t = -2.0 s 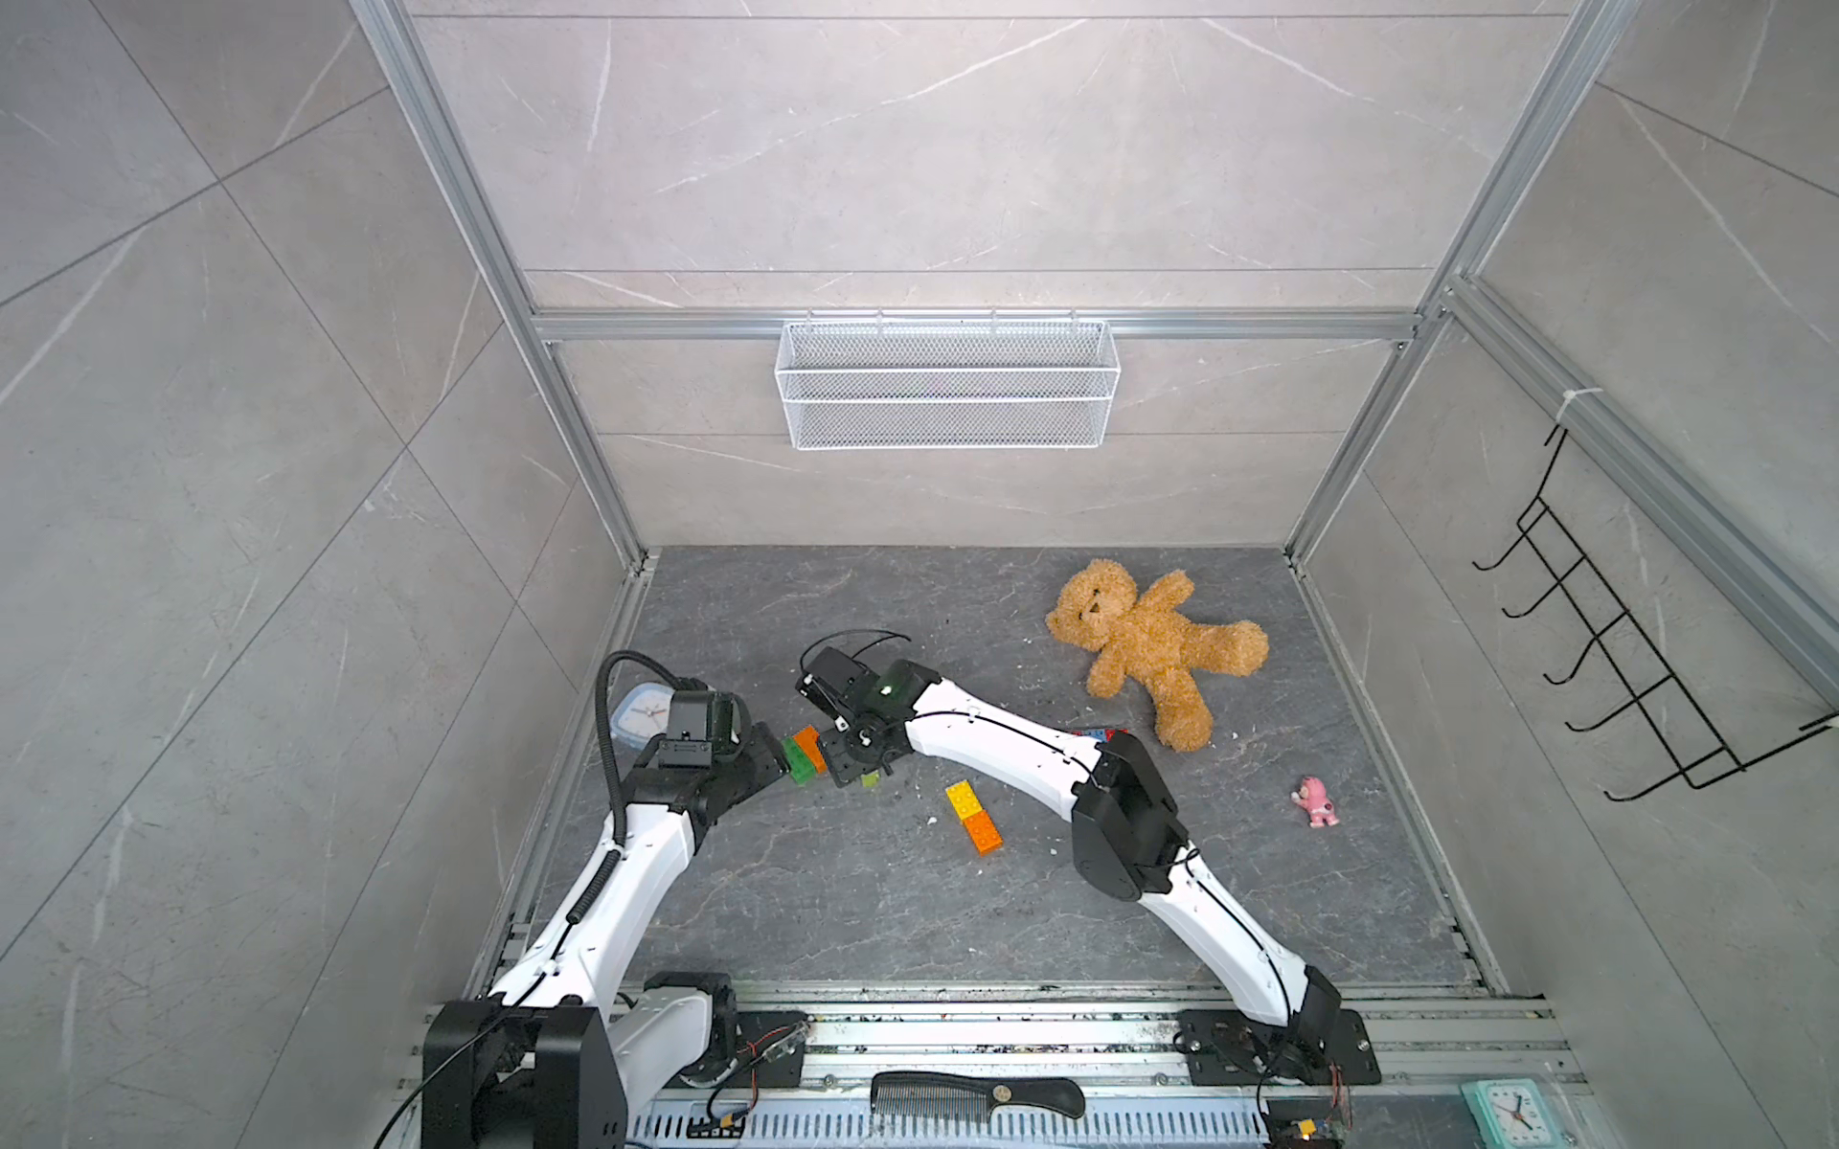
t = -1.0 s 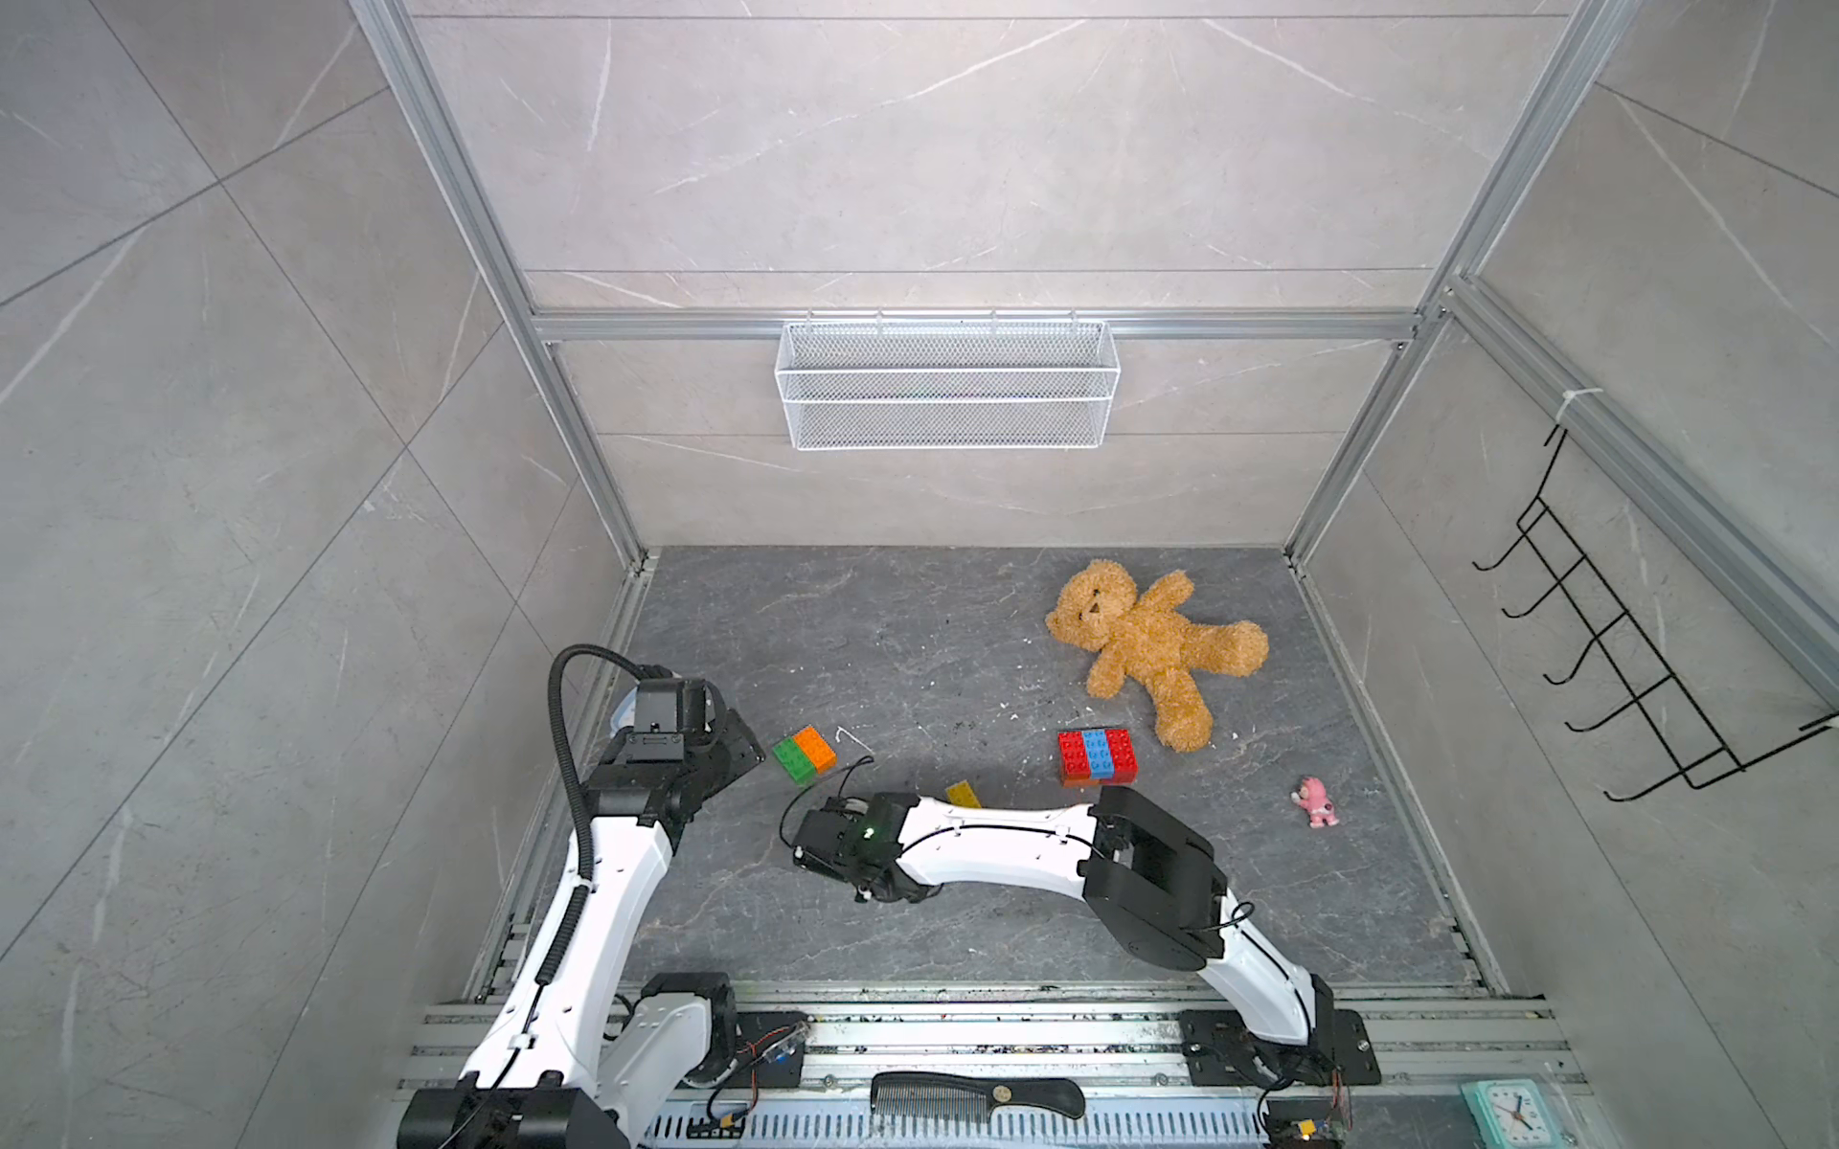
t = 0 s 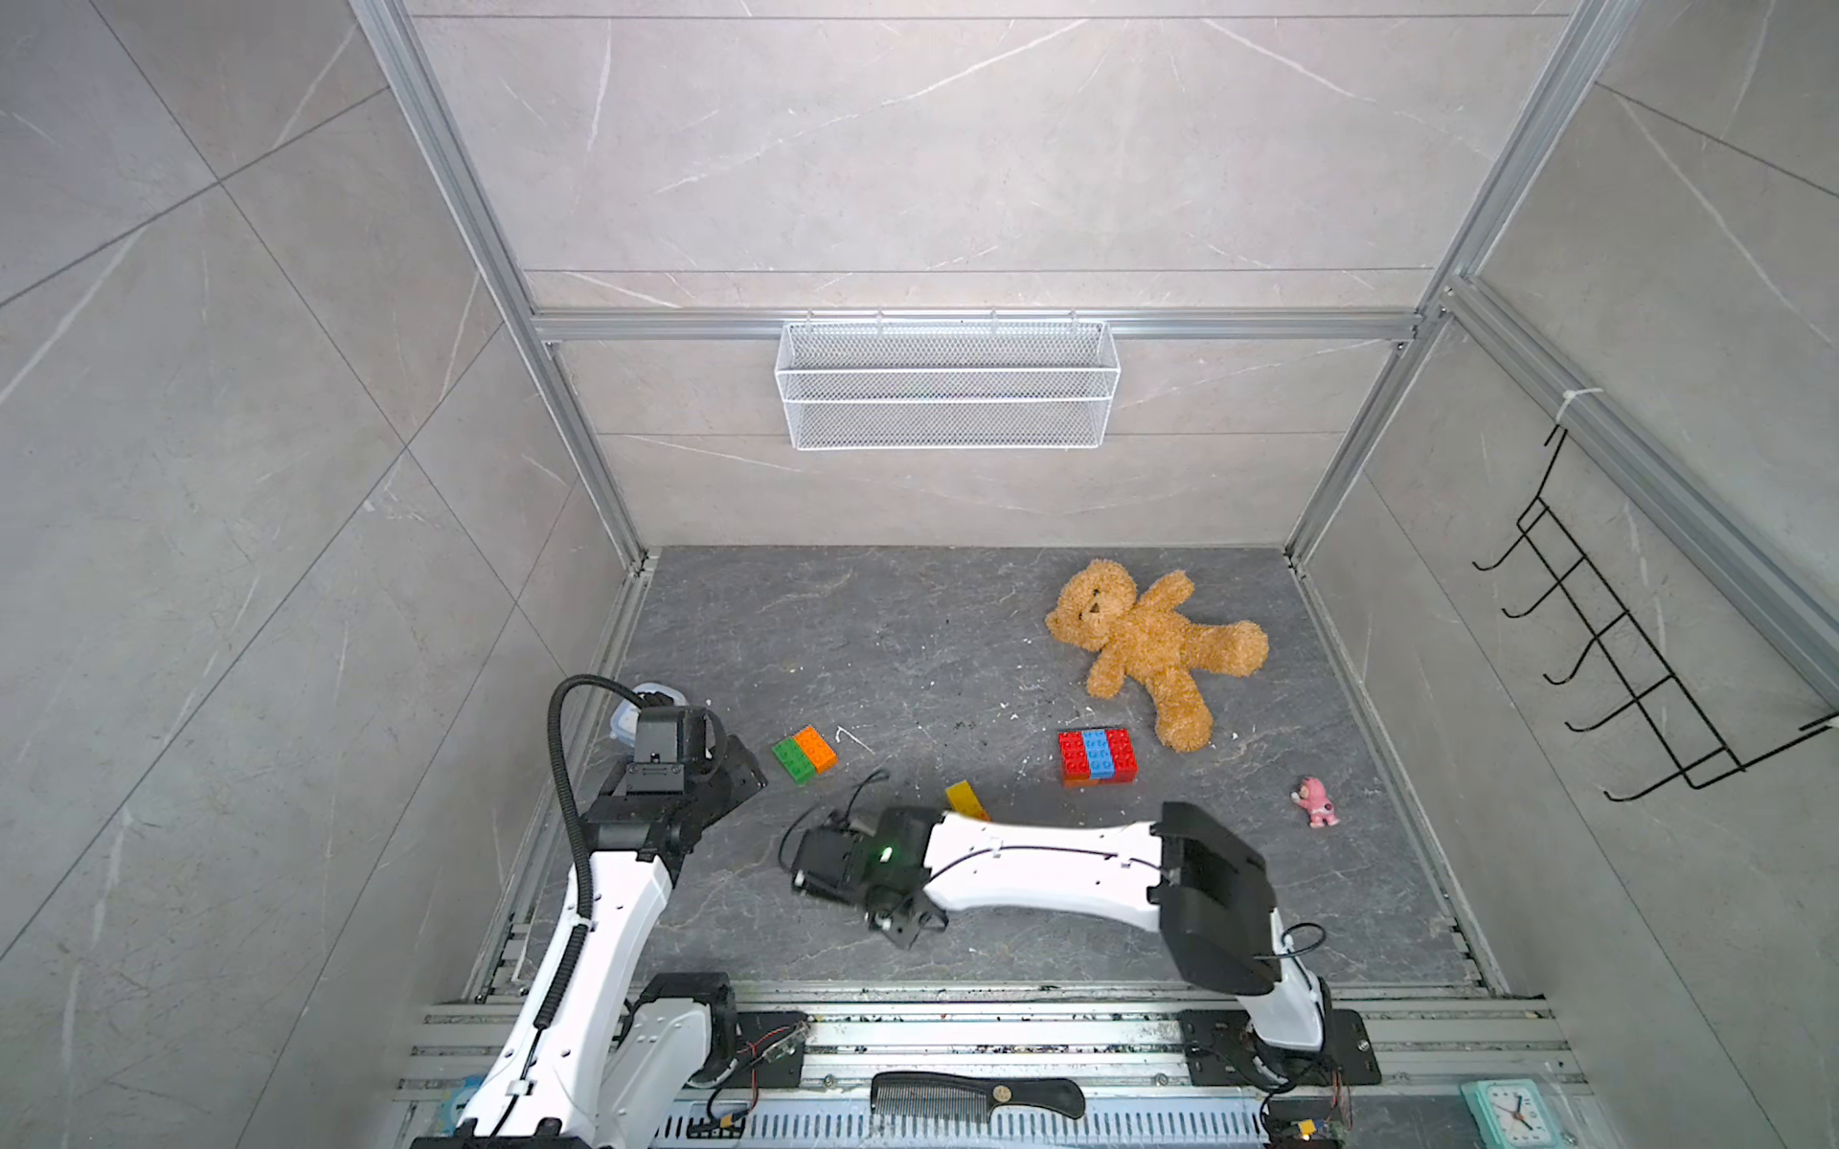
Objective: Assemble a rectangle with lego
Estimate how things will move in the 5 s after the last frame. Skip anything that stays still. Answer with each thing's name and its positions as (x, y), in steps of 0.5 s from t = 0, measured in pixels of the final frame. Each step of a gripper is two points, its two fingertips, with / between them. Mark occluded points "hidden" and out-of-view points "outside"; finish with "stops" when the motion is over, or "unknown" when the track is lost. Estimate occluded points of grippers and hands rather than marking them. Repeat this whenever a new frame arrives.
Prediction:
lime green lego brick: hidden (928, 869) (919, 868) (921, 876) (932, 892) (934, 890) (934, 890) (932, 892) (935, 884) (959, 840) (988, 791)
robot's left gripper: (723, 782)/(758, 757) (798, 816)/(839, 802) (791, 814)/(832, 801) (789, 808)/(830, 795) (785, 809)/(827, 796) (787, 812)/(828, 799) (784, 811)/(825, 797) (775, 806)/(816, 790) (776, 807)/(816, 791) (785, 792)/(828, 778) (875, 785)/(914, 795)
robot's right gripper: (902, 909)/(934, 866) (906, 873)/(976, 873) (890, 857)/(950, 866) (891, 868)/(938, 853) (908, 911)/(955, 875) (908, 910)/(956, 872) (908, 908)/(954, 872) (907, 902)/(955, 866) (910, 896)/(951, 865) (931, 829)/(972, 800) (964, 799)/(1001, 769)

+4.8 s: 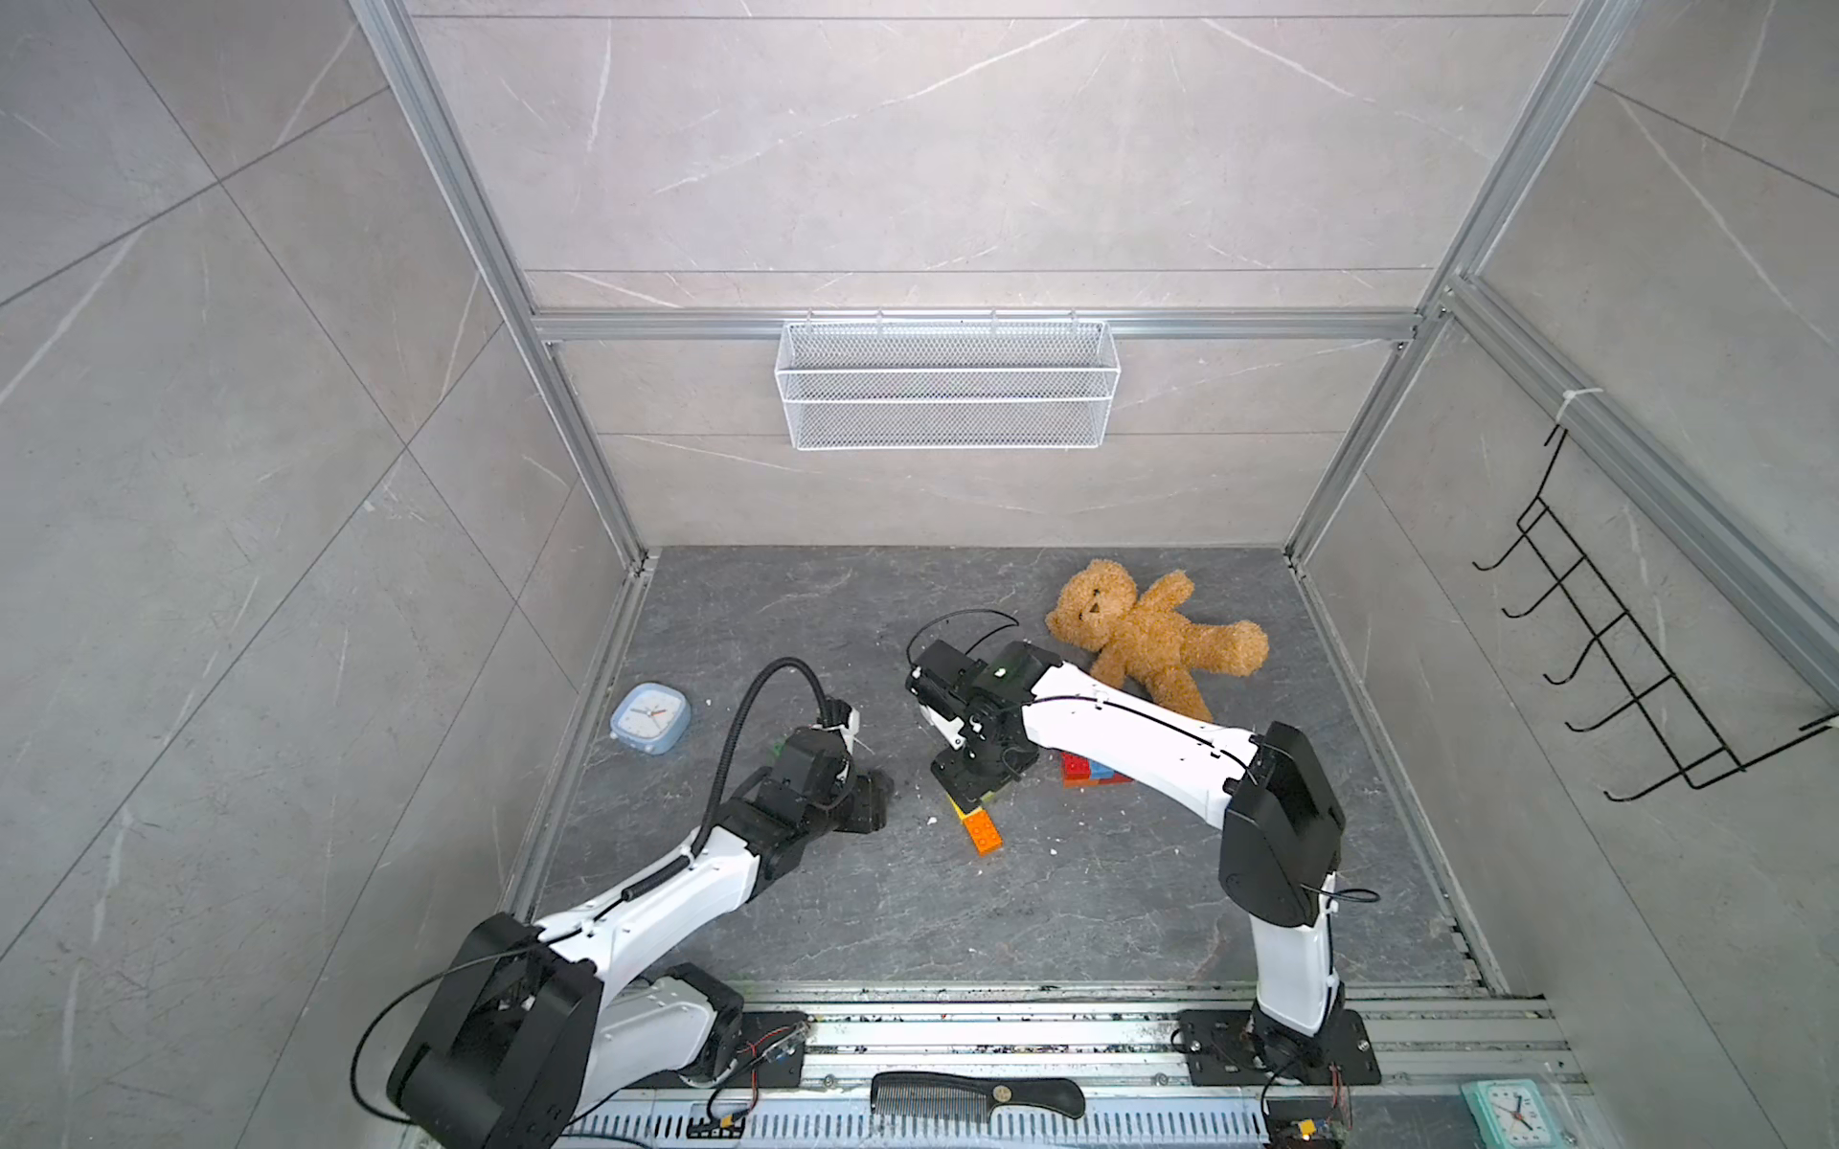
robot's left gripper: (851, 781)/(893, 784) (888, 788)/(925, 802) (886, 785)/(924, 800) (883, 782)/(922, 797) (884, 782)/(922, 797) (884, 782)/(922, 797) (884, 782)/(922, 797) (884, 782)/(922, 797) (881, 776)/(919, 791) (876, 773)/(915, 787) (848, 770)/(892, 780)

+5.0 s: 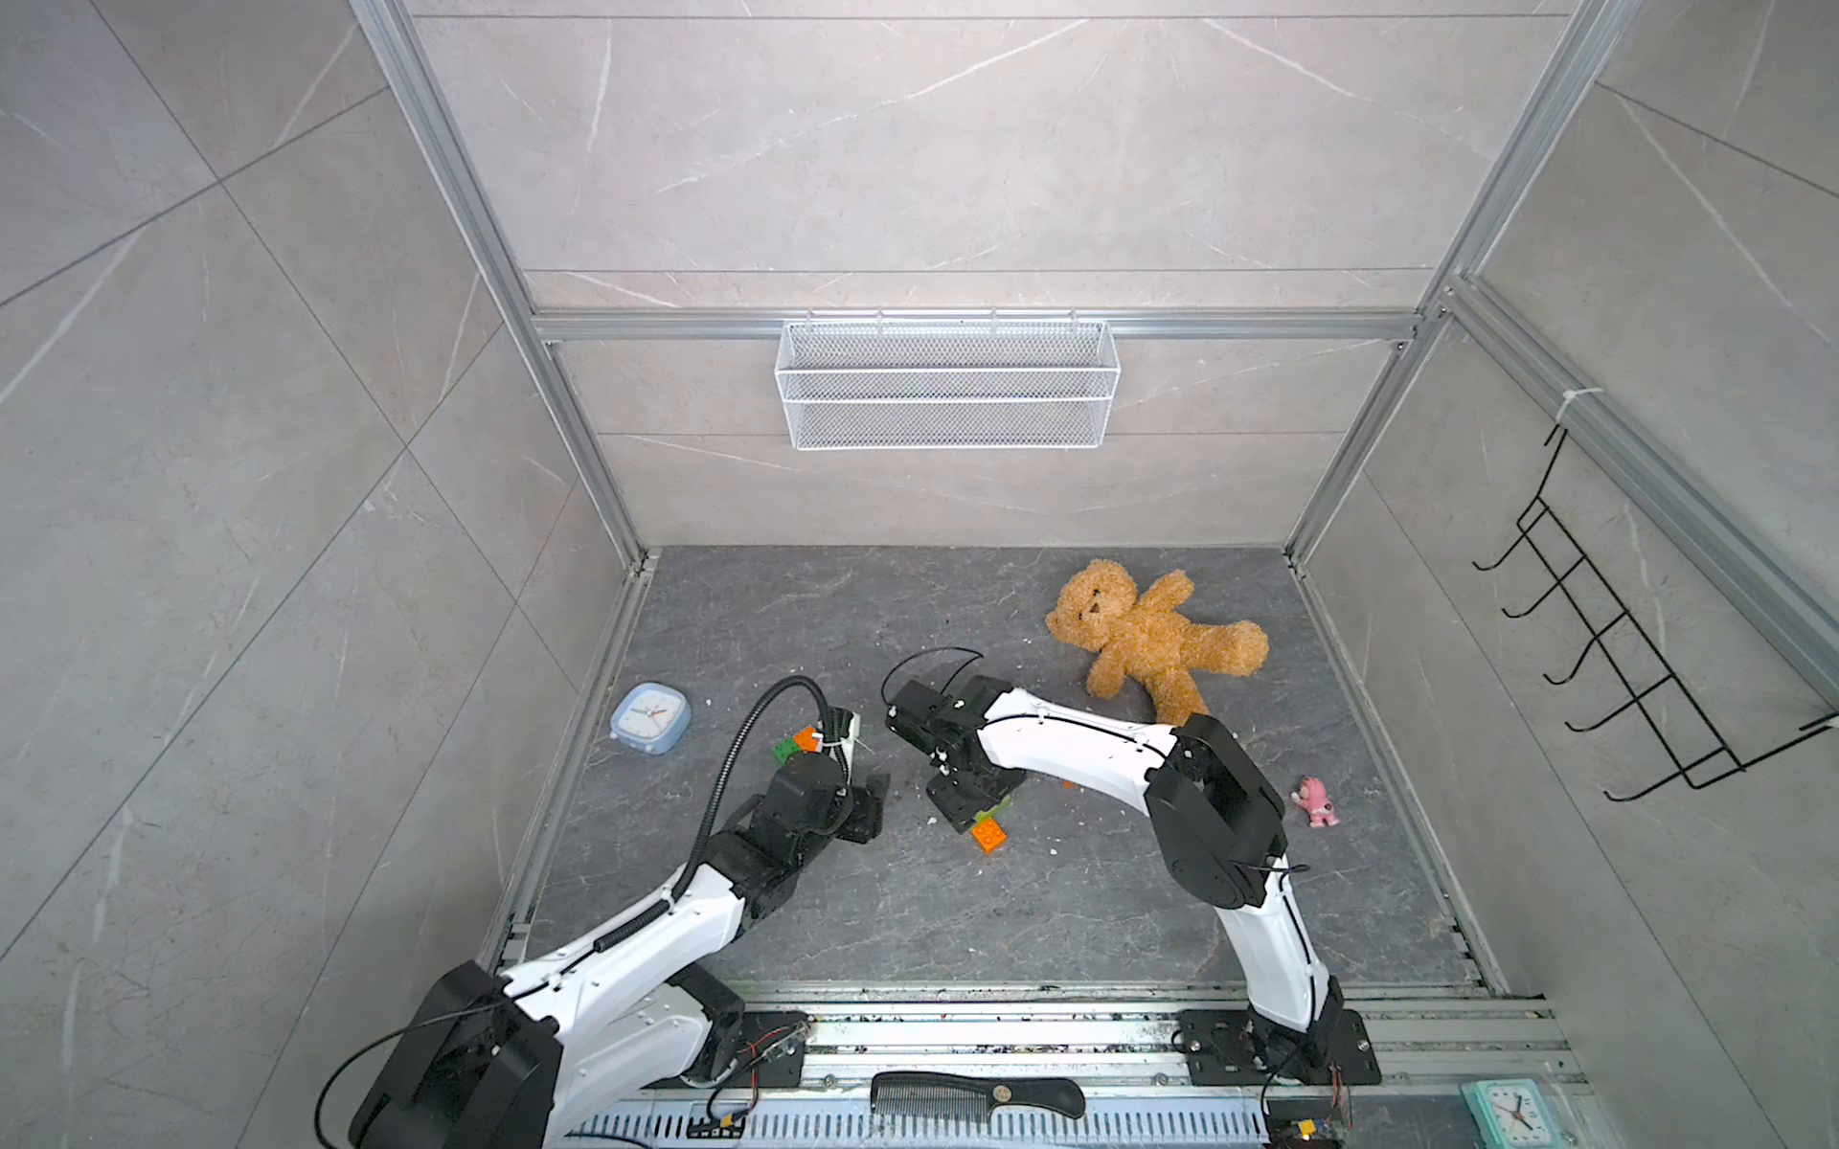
orange lego brick: (816, 747) (816, 747) (817, 748) (822, 750) (874, 752) (917, 784) (917, 787) (928, 767) (952, 733) stops
dark green lego brick: (793, 758) hidden hidden (799, 761) (851, 763) (894, 784) stops
robot's left gripper: (843, 768)/(888, 778) (791, 773)/(837, 766) (776, 759)/(815, 741) (782, 747)/(815, 730) (847, 747)/(873, 738) (848, 754)/(882, 743) (794, 776)/(826, 759) stops
robot's right gripper: (963, 820)/(998, 789) (953, 837)/(988, 799) (931, 825)/(979, 781) (929, 791)/(979, 760) (934, 775)/(985, 747) (919, 749)/(963, 728) (895, 776)/(933, 757) (911, 769)/(929, 763) (942, 714)/(956, 719) (965, 718)/(997, 729) (938, 743)/(976, 748)

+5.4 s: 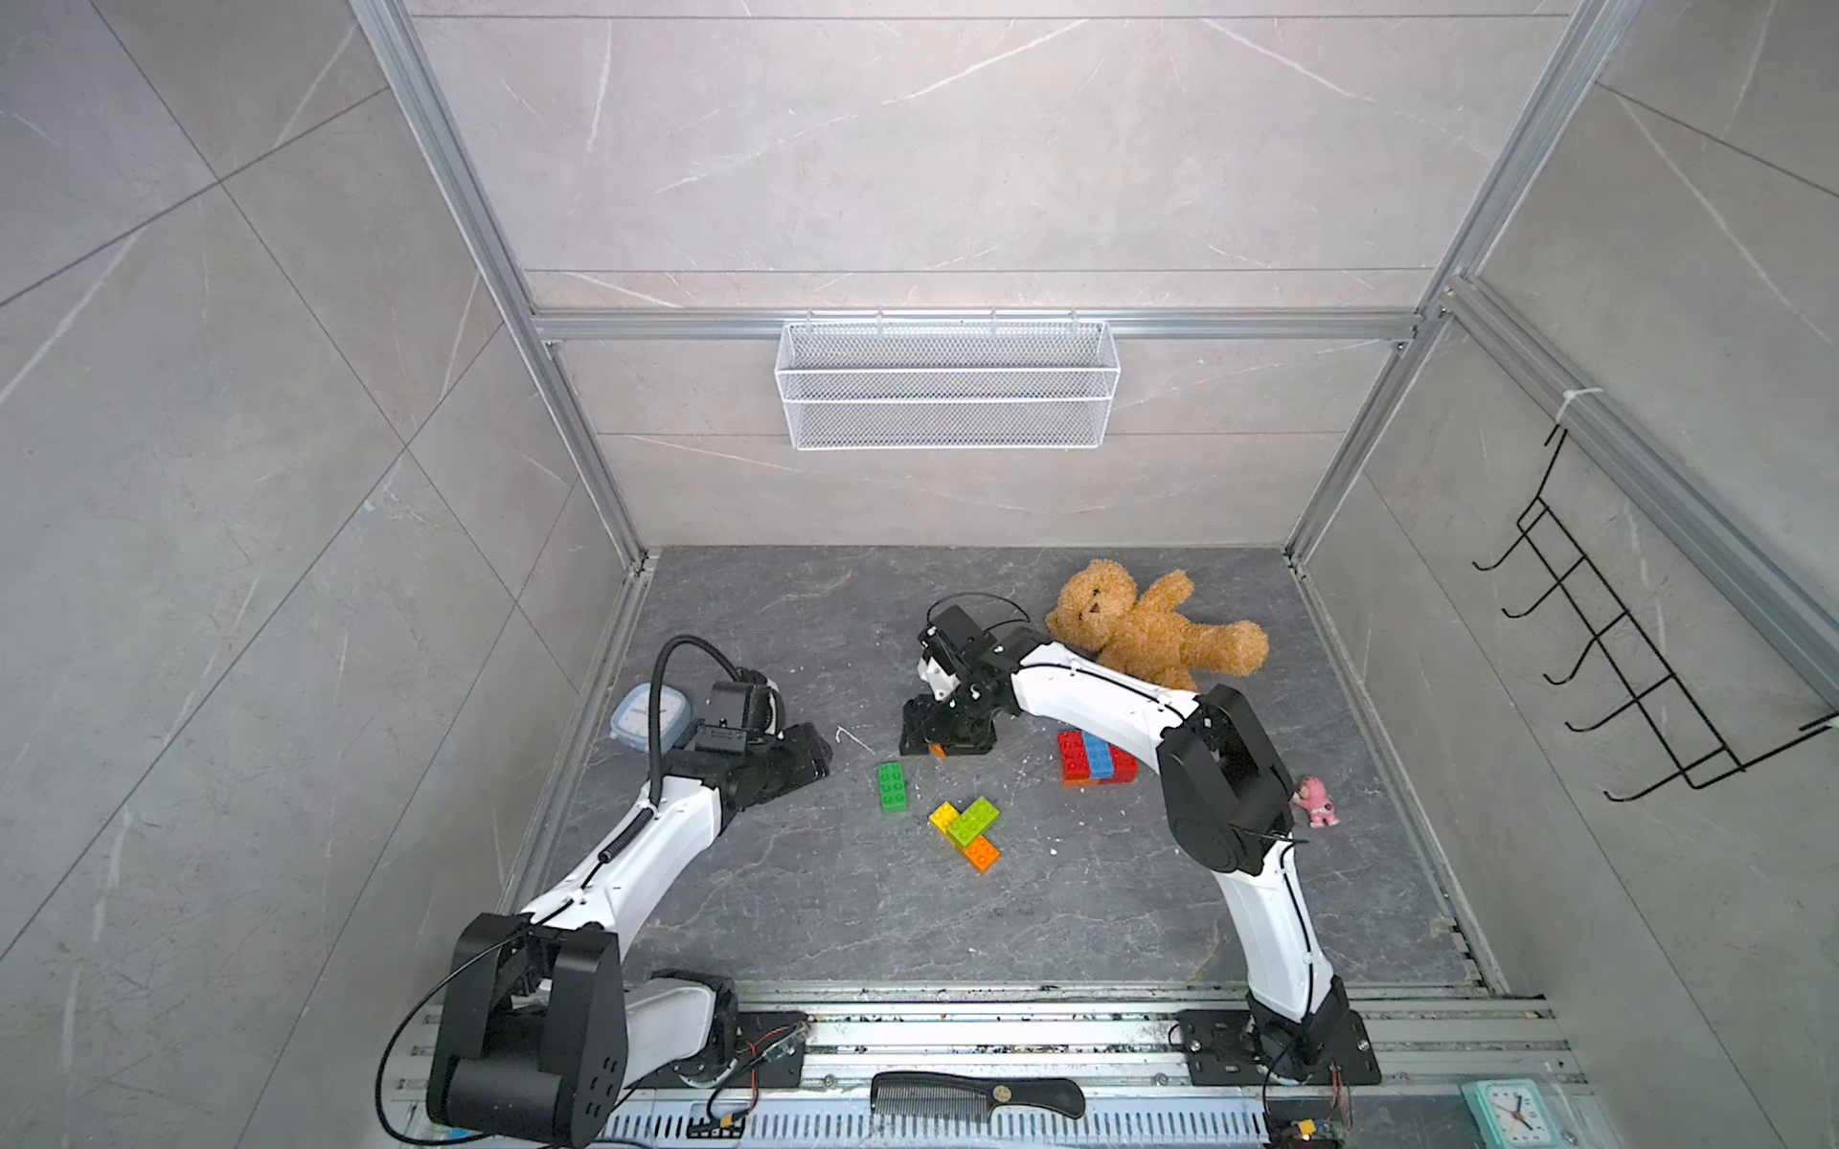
orange lego brick: (937, 741) (947, 736) (950, 738) (953, 738) (954, 738) (968, 747) (1012, 774) hidden hidden hidden hidden
robot's left gripper: (800, 764)/(833, 750) (835, 785)/(878, 785) (834, 781)/(876, 781) (834, 781)/(877, 780) (834, 781)/(877, 781) (831, 774)/(874, 774) (869, 786)/(910, 796) (878, 807)/(917, 819) stops
robot's right gripper: (903, 751)/(945, 751) (921, 733)/(967, 705) (928, 745)/(965, 717) (930, 745)/(963, 719) (930, 745)/(963, 719) (930, 736)/(964, 712) (992, 769)/(1030, 745) (984, 847)/(1018, 815) stops

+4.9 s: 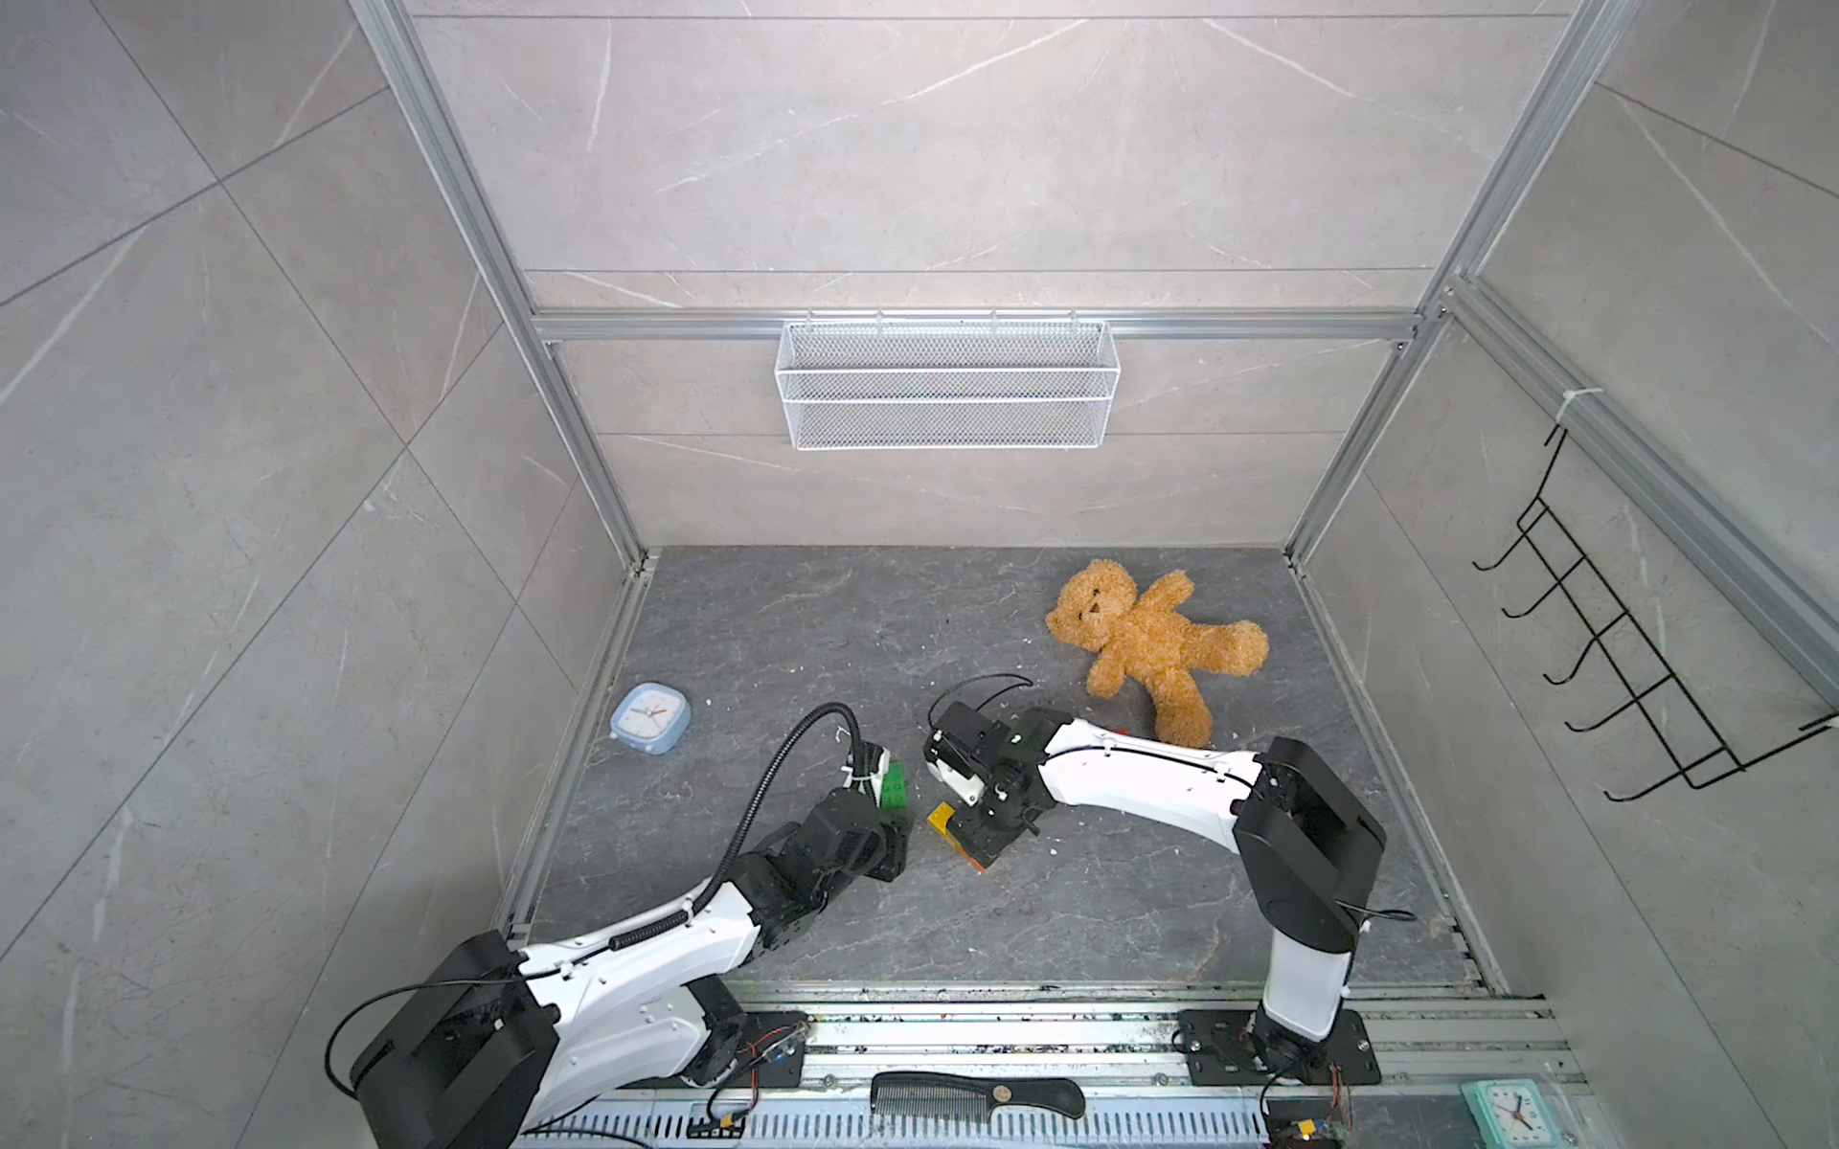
robot's left gripper: (874, 805)/(914, 816) (874, 805)/(914, 816) (872, 804)/(912, 814) (870, 802)/(910, 813) (864, 798)/(905, 807) (867, 792)/(906, 802) (866, 794)/(905, 803) (857, 793)/(902, 803) (845, 793)/(891, 800) (785, 783)/(831, 771) (758, 815)/(802, 795)
robot's right gripper: (971, 850)/(1004, 818) (971, 850)/(1005, 817) (972, 847)/(1005, 814) (974, 852)/(1007, 818) (974, 852)/(1007, 818) (973, 849)/(1009, 818) (971, 846)/(1008, 816) (970, 844)/(1007, 816) (980, 868)/(1024, 833) (908, 803)/(954, 770) (855, 806)/(899, 792)

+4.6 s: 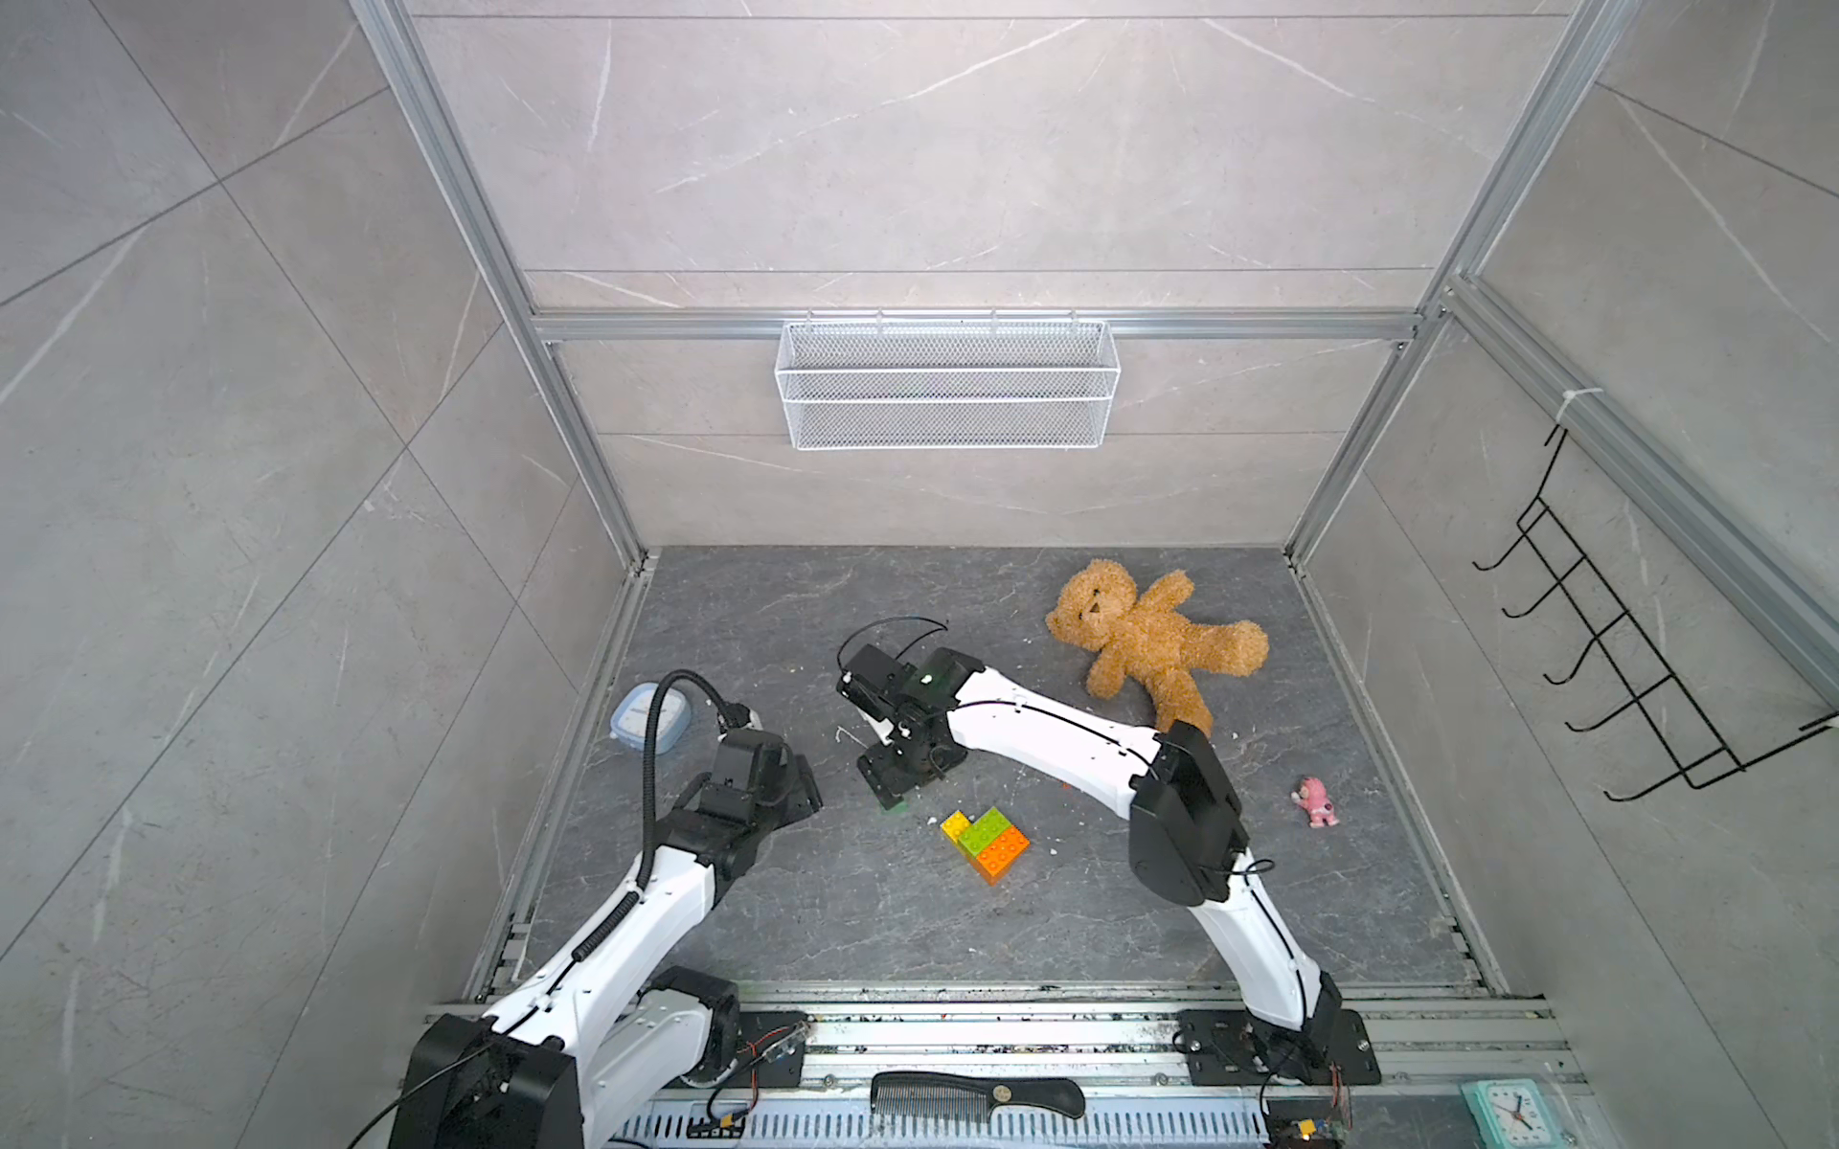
robot's left gripper: (771, 790)/(815, 774) (757, 817)/(801, 797) (763, 810)/(807, 790) (770, 836)/(811, 814) (770, 834)/(811, 812) (767, 827)/(808, 806) (789, 774)/(833, 767) (873, 804)/(915, 814) stops
robot's right gripper: (884, 794)/(929, 765) (838, 815)/(882, 803) (860, 821)/(906, 792) (841, 803)/(886, 762) (858, 809)/(891, 775) (859, 806)/(891, 774) (915, 800)/(949, 767) (954, 787)/(988, 755) (955, 820)/(987, 785) stops

